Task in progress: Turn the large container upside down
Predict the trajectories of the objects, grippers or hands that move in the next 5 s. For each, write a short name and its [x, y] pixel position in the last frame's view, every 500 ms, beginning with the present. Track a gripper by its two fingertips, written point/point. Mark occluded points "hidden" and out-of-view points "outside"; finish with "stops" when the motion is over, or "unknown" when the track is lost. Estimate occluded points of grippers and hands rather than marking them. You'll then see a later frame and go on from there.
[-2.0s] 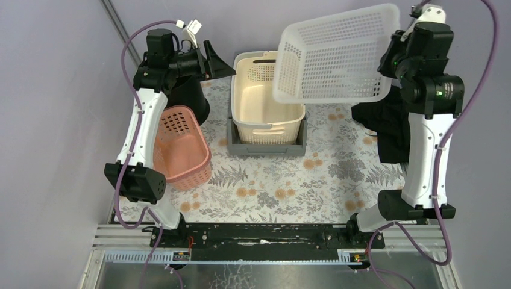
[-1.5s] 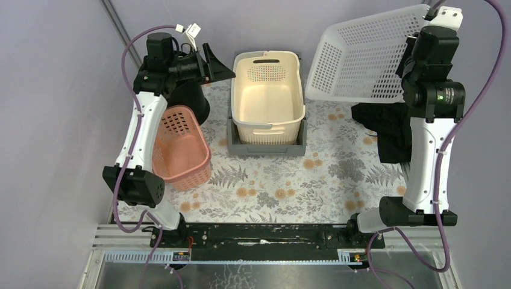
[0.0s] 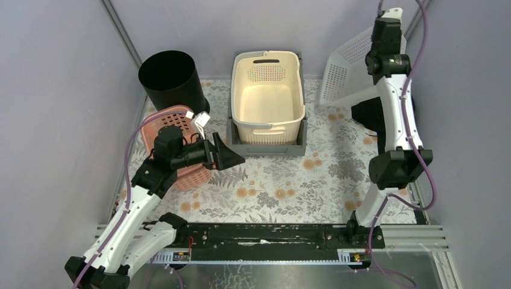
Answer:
white perforated basket: [359, 70] [355, 42] [335, 68] [328, 78] [328, 82] [331, 80] [332, 78] [332, 78] [332, 78] [333, 78] [337, 79]
left gripper: [245, 160]/[241, 157] [244, 164]/[240, 161] [243, 166]/[239, 163] [242, 166]/[238, 162] [242, 165]/[238, 162] [246, 148]/[243, 145] [252, 131]/[249, 127] [260, 123]/[257, 119] stops
right gripper: [370, 57]/[376, 59] [354, 38]/[360, 37] [329, 57]/[334, 52] [313, 69]/[318, 63] [300, 82]/[305, 76] [311, 89]/[318, 71] [322, 98]/[331, 69] [318, 128]/[331, 103] [312, 140]/[329, 121] [316, 128]/[330, 113] [343, 124]/[357, 111]

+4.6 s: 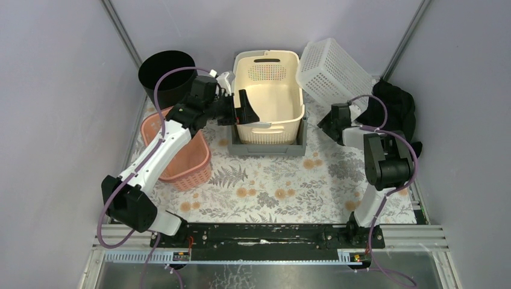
white perforated basket: [334, 77] [338, 80] [338, 80] [338, 80] [338, 80] [338, 80] [341, 81] [341, 88] stops
left gripper: [259, 121]/[256, 117] [259, 121]/[256, 117] [258, 123]/[254, 119] [254, 129]/[251, 125] [244, 148]/[240, 144] [243, 152]/[240, 148] [243, 152]/[240, 148] [244, 151]/[241, 147] [241, 141]/[238, 137] [235, 141]/[232, 137] [230, 141]/[227, 137]
right gripper: [318, 125]/[331, 111] [352, 124]/[366, 111] [359, 117]/[375, 106] [333, 113]/[357, 99] [316, 120]/[336, 103] [318, 113]/[335, 98] [340, 112]/[358, 99] [345, 113]/[368, 100] [303, 96]/[322, 74] [303, 105]/[319, 81] [303, 114]/[317, 90]

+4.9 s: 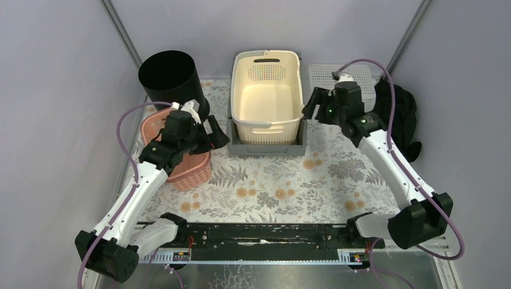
large cream laundry basket: [267, 97] [267, 97] [267, 97] [267, 97] [267, 97] [267, 97] [266, 97] [265, 96] [265, 94] [271, 83] [295, 60]
right gripper: [303, 113]/[315, 88] [308, 124]/[326, 101] [307, 132]/[322, 110] [292, 132]/[296, 110] [278, 133]/[271, 109] [259, 134]/[249, 115] [252, 131]/[244, 116] [249, 127]/[242, 113] [248, 114]/[244, 100] [256, 95]/[260, 85] [276, 70]/[282, 64]

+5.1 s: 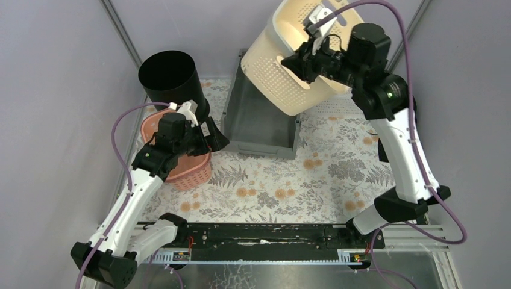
large cream laundry basket: [302, 54] [339, 80] [342, 120] [328, 117] [311, 112] [280, 103] [275, 107] [282, 116] [288, 120] [295, 118] [298, 118]
grey plastic bin: [263, 105] [263, 105] [263, 105] [260, 103] [252, 102] [221, 101] [207, 101] stops
black round bucket: [173, 86] [173, 86] [173, 86] [173, 86] [171, 86] [159, 85] [146, 86] stops
pink basket: [177, 148] [177, 148] [177, 148] [177, 148] [174, 149] [154, 155] [147, 159] stops
left gripper: [229, 141]/[226, 137] [232, 143]/[228, 139] [237, 144]/[234, 140] [238, 145]/[234, 141] [237, 146]/[234, 142] [231, 147]/[228, 143] [231, 146]/[228, 142] [233, 138]/[229, 134] [237, 126]/[233, 122] [248, 124]/[244, 120] [258, 126]/[255, 122]
right gripper: [282, 63]/[288, 58] [314, 81]/[320, 76] [322, 105]/[327, 99] [312, 96]/[318, 91] [302, 86]/[307, 82] [289, 74]/[294, 70] [286, 77]/[292, 73] [298, 82]/[304, 78] [310, 84]/[316, 80] [325, 86]/[331, 83] [335, 96]/[339, 92]

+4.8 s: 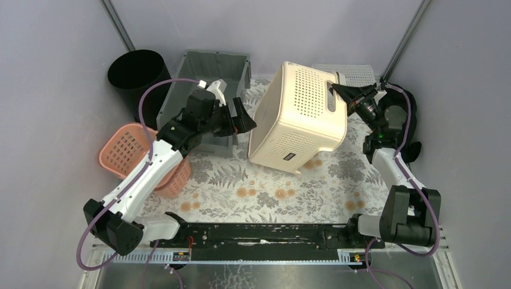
large cream laundry basket: [298, 117] [297, 121] [299, 125] [303, 126] [308, 127] [317, 125] [322, 130] [328, 135] [331, 138] stops
left gripper: [256, 125]/[253, 121] [262, 126]/[258, 122] [263, 130]/[259, 126] [262, 134]/[259, 130] [261, 136]/[258, 132] [263, 139]/[259, 134] [271, 144]/[268, 139] [279, 150]/[276, 143] [291, 158]/[289, 150] [308, 170]/[308, 163] [285, 148]/[286, 139]
right gripper: [330, 87]/[335, 84] [346, 115]/[346, 107] [353, 128]/[352, 118] [356, 130]/[355, 121] [362, 134]/[361, 124] [373, 138]/[372, 128] [382, 131]/[380, 118] [391, 124]/[388, 106] [386, 110]/[381, 91] [358, 88]/[348, 73] [334, 103]/[320, 94]

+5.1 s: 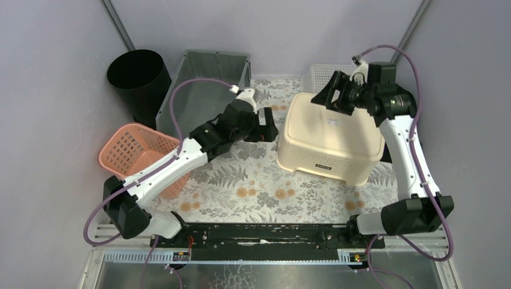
large cream laundry basket: [331, 138] [331, 138] [331, 138] [331, 138] [331, 138] [340, 139] [349, 140] [358, 141] [364, 141] [370, 142] [370, 142]
left gripper: [276, 139]/[278, 130] [265, 137]/[264, 130] [274, 143]/[274, 136] [276, 144]/[275, 137] [282, 134]/[282, 126] [291, 140]/[292, 132] [301, 147]/[301, 138] [308, 152]/[310, 143] [310, 149]/[313, 139] [306, 147]/[310, 135] [268, 144]/[272, 130]
right gripper: [327, 108]/[311, 101] [329, 127]/[312, 120] [331, 135]/[313, 129] [331, 136]/[315, 130] [331, 136]/[315, 130] [332, 136]/[316, 130] [334, 137]/[318, 130] [335, 138]/[319, 130] [335, 139]/[319, 130] [335, 141]/[319, 131] [331, 145]/[312, 135]

